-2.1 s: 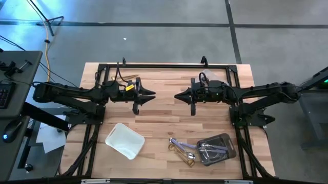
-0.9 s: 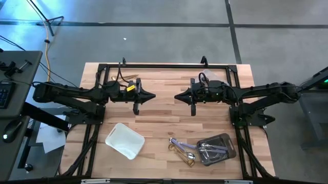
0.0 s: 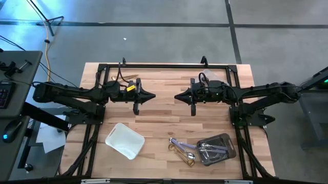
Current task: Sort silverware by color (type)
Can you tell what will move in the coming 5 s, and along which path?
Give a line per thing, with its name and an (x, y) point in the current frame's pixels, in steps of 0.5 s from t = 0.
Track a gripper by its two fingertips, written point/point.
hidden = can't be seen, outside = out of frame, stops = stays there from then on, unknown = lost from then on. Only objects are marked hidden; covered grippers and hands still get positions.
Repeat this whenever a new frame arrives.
robot's right gripper: (175, 96)/(175, 96) (175, 96)/(175, 96) (175, 93)/(175, 93) (175, 96)/(177, 91) (176, 100)/(177, 93) (182, 127)/(182, 120) (185, 143)/(186, 136) (183, 147)/(184, 140) (180, 145)/(181, 138) (182, 145)/(183, 138) (180, 137)/(181, 131)

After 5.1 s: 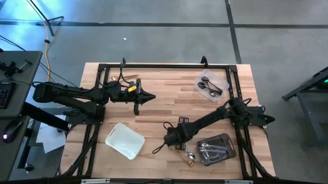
spoon with lavender handle: hidden hidden (179, 129) (179, 129) (179, 129) (179, 129) (179, 128) hidden hidden (188, 102) (184, 100)
robot's left gripper: (156, 97)/(156, 97) (156, 97)/(156, 97) (156, 96)/(156, 96) (149, 91)/(149, 91) (148, 89)/(148, 89) (148, 89)/(148, 89) (148, 88)/(148, 88) (148, 88)/(148, 88) (148, 87)/(148, 87) (148, 85)/(148, 85) (154, 88)/(154, 88)
robot's right gripper: (180, 136)/(181, 129) (178, 130)/(176, 124) (177, 129)/(175, 123) (178, 130)/(175, 124) (178, 130)/(175, 124) (178, 128)/(177, 127) (178, 129)/(178, 128) (180, 125)/(180, 125) (196, 119)/(196, 119) (191, 108)/(191, 108) (181, 94)/(181, 94)

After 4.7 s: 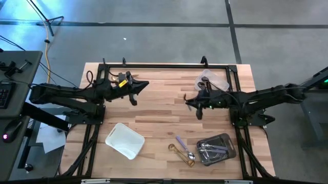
spoon with lavender handle: (188, 102) (182, 99) (175, 95) (174, 94) (179, 109) (185, 131) hidden hidden hidden hidden hidden
robot's left gripper: (149, 82)/(149, 82) (156, 90)/(156, 90) (156, 93)/(156, 93) (156, 93)/(156, 93) (156, 93)/(156, 93) stops
robot's right gripper: (186, 102)/(186, 102) (178, 91)/(178, 91) (174, 93)/(174, 93) (174, 94)/(174, 93) (176, 109)/(176, 109) (200, 138)/(200, 138) (216, 146)/(216, 146) (214, 149)/(214, 148) (212, 150)/(212, 148) stops

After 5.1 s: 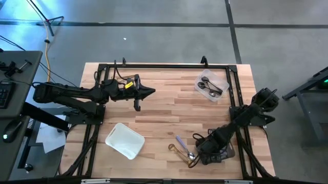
robot's left gripper: (156, 90)/(156, 90) (156, 89)/(156, 89) (156, 88)/(156, 88) (155, 88)/(155, 88) (150, 86)/(150, 86) (152, 93)/(152, 93) stops
robot's right gripper: (213, 152)/(212, 147) (218, 148)/(218, 142) (198, 134)/(199, 129) (178, 101)/(179, 97) (177, 88)/(177, 83) (171, 92)/(171, 87) (171, 91)/(171, 91) stops

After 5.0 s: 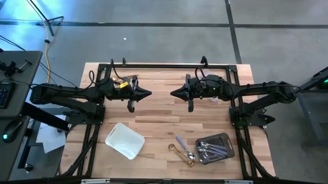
spoon with lavender handle: (186, 148) (186, 148) (186, 148) (186, 148) (186, 148) (186, 148) (186, 148) (186, 148) (186, 148) (186, 146) (182, 138)
robot's right gripper: (171, 93)/(171, 93) (171, 93)/(171, 93) (171, 100)/(171, 100) (181, 125)/(181, 125) (184, 140)/(186, 137) (183, 145)/(187, 141) (182, 144)/(185, 141) (181, 143)/(184, 140) (180, 144)/(184, 141) (181, 140)/(183, 138) (178, 133)/(179, 132)

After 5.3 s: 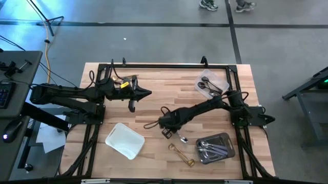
spoon with lavender handle: (178, 133) (171, 119) (172, 108) (181, 109) (173, 97) (170, 92) (173, 98) (182, 114) (202, 137) (216, 149) (217, 149)
robot's left gripper: (152, 93)/(152, 93) (138, 85)/(138, 85) (132, 88)/(132, 88) (138, 93)/(138, 93) (152, 94)/(152, 94) stops
robot's right gripper: (173, 126)/(173, 126) (162, 113)/(162, 112) (165, 103)/(166, 103) (178, 102)/(179, 101) (169, 90)/(170, 90) (168, 85)/(168, 84) (168, 86)/(168, 85) (169, 99)/(169, 98) (195, 136)/(195, 135) (211, 146)/(212, 145) (211, 146)/(211, 145)

